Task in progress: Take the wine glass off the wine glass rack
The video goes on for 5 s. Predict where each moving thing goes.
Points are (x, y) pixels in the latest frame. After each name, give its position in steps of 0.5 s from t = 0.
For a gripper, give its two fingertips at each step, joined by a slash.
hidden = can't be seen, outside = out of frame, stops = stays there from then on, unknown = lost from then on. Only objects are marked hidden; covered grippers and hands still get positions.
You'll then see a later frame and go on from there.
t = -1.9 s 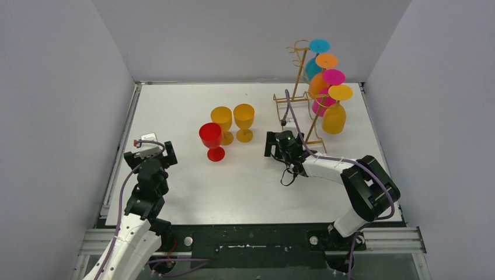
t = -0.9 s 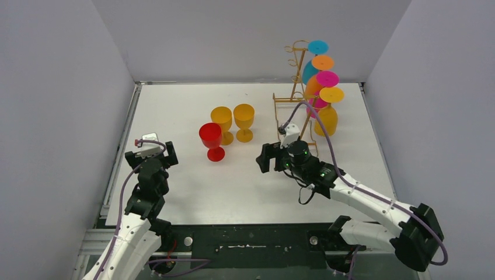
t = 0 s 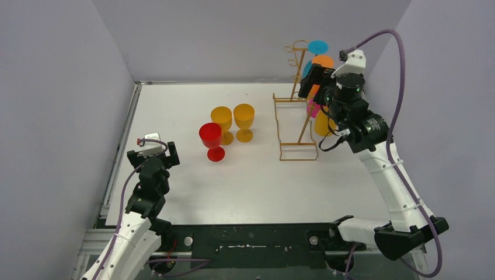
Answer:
yellow wine glass: (328, 113) (328, 113) (328, 113) (328, 113) (328, 112) (332, 109) (339, 107) (345, 105) (340, 121) (328, 141) (314, 158)
robot's left gripper: (142, 153)/(168, 147) (142, 153)/(168, 147) (142, 152)/(169, 147) (142, 152)/(169, 147) (143, 152)/(169, 147) (143, 152)/(170, 147) (143, 152)/(170, 147) (143, 152)/(170, 146) (147, 150)/(172, 145) (184, 143)/(204, 149) (220, 180)/(227, 190)
robot's right gripper: (303, 81)/(331, 86) (342, 80)/(359, 91) (339, 88)/(347, 97) (338, 92)/(342, 97) (340, 93)/(342, 95) (342, 92)/(343, 94) (346, 90)/(347, 92) (352, 89)/(353, 90) (364, 99)/(366, 100) (353, 123)/(355, 124) (315, 155)/(316, 155)

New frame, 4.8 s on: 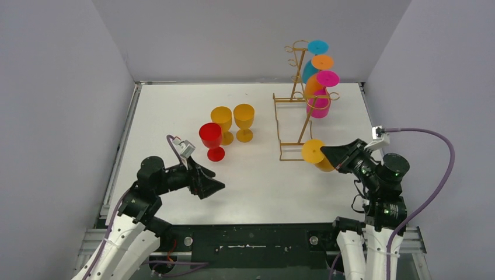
yellow wine glass: (319, 155) (303, 165) (301, 162) (273, 174) (255, 179) (238, 184) (237, 180) (237, 179) (237, 179) (236, 178) (235, 175)
robot's left gripper: (216, 174)/(225, 184) (235, 186)/(239, 195) (238, 180)/(244, 188) (235, 177)/(242, 185) (238, 194)/(239, 200) (237, 199)/(237, 200) stops
robot's right gripper: (322, 147)/(323, 148) (309, 159)/(310, 159) (306, 154)/(306, 154) (268, 165)/(269, 165) (243, 183)/(244, 182) (237, 183)/(238, 182) (239, 188)/(240, 186) (239, 192)/(240, 190) stops

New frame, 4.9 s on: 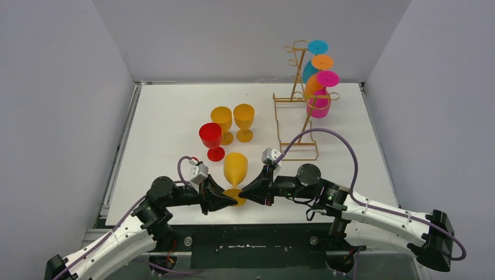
yellow wine glass: (235, 176) (233, 172) (237, 175) (242, 182) (241, 182) (242, 186) (241, 186) (242, 176) (245, 163) (242, 156) (241, 149)
robot's left gripper: (237, 199)/(237, 200) (234, 200)/(234, 202) (235, 205)/(234, 207) (234, 212)/(234, 214) (233, 211)/(233, 213) (233, 215)/(233, 217) (233, 209)/(231, 218) (230, 189)/(231, 212) (209, 167)/(221, 186) (169, 156)/(193, 161) (155, 155)/(180, 155)
robot's right gripper: (239, 193)/(239, 191) (238, 181)/(247, 166) (243, 154)/(258, 144) (236, 160)/(246, 151) (237, 168)/(242, 162) (239, 170)/(240, 169) (236, 173)/(237, 172) (237, 171)/(238, 169) (239, 165)/(240, 164) (232, 158)/(233, 157) (234, 145)/(235, 144)

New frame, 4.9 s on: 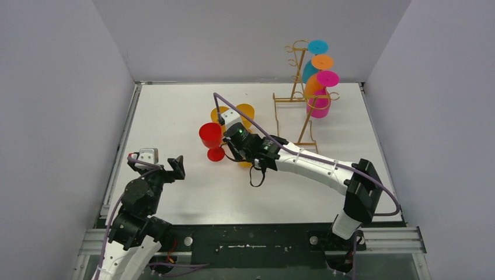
robot's right gripper: (234, 147)/(236, 146) (227, 142)/(228, 141) (229, 139)/(231, 137) (224, 138)/(229, 135) (224, 136)/(230, 132) (244, 95)/(262, 89) (308, 64)/(331, 67) (345, 75)/(364, 83) (340, 79)/(350, 87) (335, 77)/(340, 83) (334, 80)/(336, 82)

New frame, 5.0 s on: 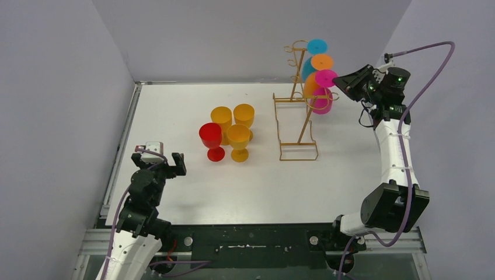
gold wire glass rack: (300, 103) (292, 105) stops
pink wine glass: (323, 93) (319, 96) (317, 97) (320, 95) (324, 94) (331, 94) (343, 108) (334, 135) (313, 157) (299, 167) (287, 169)
robot's left gripper: (156, 153)/(182, 153) (157, 153)/(183, 154) (157, 153)/(183, 154) (157, 153)/(183, 154) (158, 153)/(184, 154) (158, 153)/(184, 154) (155, 153)/(180, 150) (171, 152)/(194, 154) (216, 161)/(224, 169) (257, 184)/(261, 193) (253, 174)/(258, 181)
robot's right gripper: (334, 80)/(336, 82) (320, 86)/(320, 87) (323, 87)/(324, 88) (328, 84)/(328, 85) (330, 85)/(331, 86) (336, 83)/(336, 85) (349, 97)/(350, 98) (343, 127)/(344, 128) (314, 158)/(315, 159) (305, 164)/(306, 164) (302, 164)/(302, 164)

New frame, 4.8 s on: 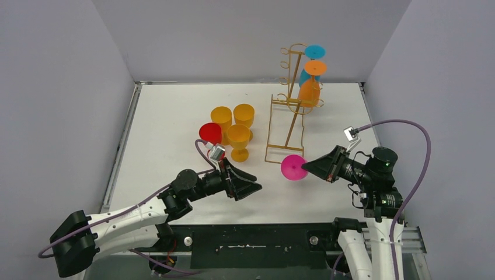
pink wine glass: (295, 167) (275, 171) (258, 170) (249, 168) (248, 169) (246, 169) (243, 166) (233, 166) (243, 174) (245, 176) (246, 177)
robot's left gripper: (257, 178)/(261, 185) (252, 173)/(257, 179) (249, 175)/(252, 178) (248, 175)/(249, 177) (249, 182)/(249, 184) (248, 183)/(248, 184) (245, 187)/(245, 188) (234, 196)/(234, 198) (238, 207)/(238, 209) stops
robot's right gripper: (303, 165)/(303, 165) (289, 164)/(290, 164) (261, 163)/(262, 163) (252, 170)/(253, 169) (253, 171)/(254, 170) (252, 175)/(252, 174) (251, 179)/(254, 173) (262, 155)/(271, 149) (248, 159)/(257, 149) (256, 149)/(263, 145) (252, 149)/(259, 146)

